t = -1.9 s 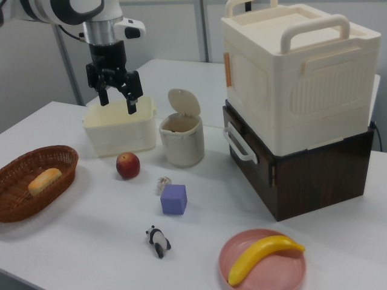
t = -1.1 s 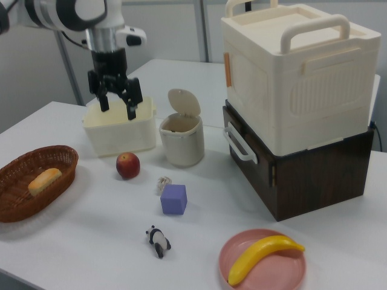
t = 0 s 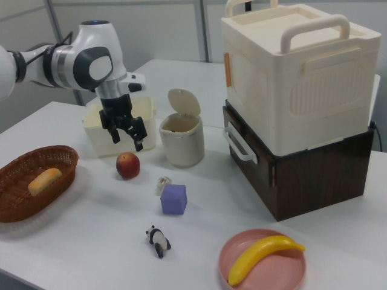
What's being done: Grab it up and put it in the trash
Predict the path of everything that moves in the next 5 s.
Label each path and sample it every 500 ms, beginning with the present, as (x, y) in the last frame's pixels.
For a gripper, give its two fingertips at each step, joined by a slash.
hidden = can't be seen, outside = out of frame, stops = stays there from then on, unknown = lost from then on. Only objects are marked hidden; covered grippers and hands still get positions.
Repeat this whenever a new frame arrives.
crumpled white paper ball: (164, 184) (164, 184) (164, 184) (164, 184) (164, 184) (164, 184) (165, 184) (166, 183) (171, 162) (176, 140) (182, 122)
gripper: (139, 151)/(119, 144) (160, 162)/(133, 173) (178, 166)/(152, 179) (178, 172)/(152, 183) (178, 174)/(151, 183) (175, 181)/(150, 190) (171, 184)/(164, 187) (171, 185)/(166, 187) (166, 169)/(162, 170) (171, 137)/(167, 137) (186, 119)/(182, 118)

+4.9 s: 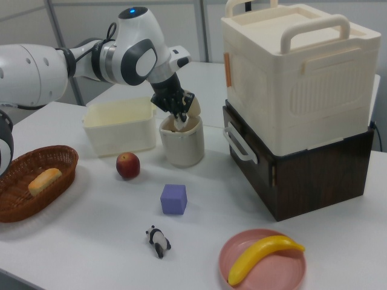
gripper: (184, 121)/(180, 121) (194, 113)/(190, 112) (192, 117)/(189, 116) (181, 121)/(177, 120) (177, 120)/(174, 119) (182, 119)/(164, 116) (185, 109)/(162, 105) (147, 107)/(122, 104) (139, 112)/(115, 108) stops

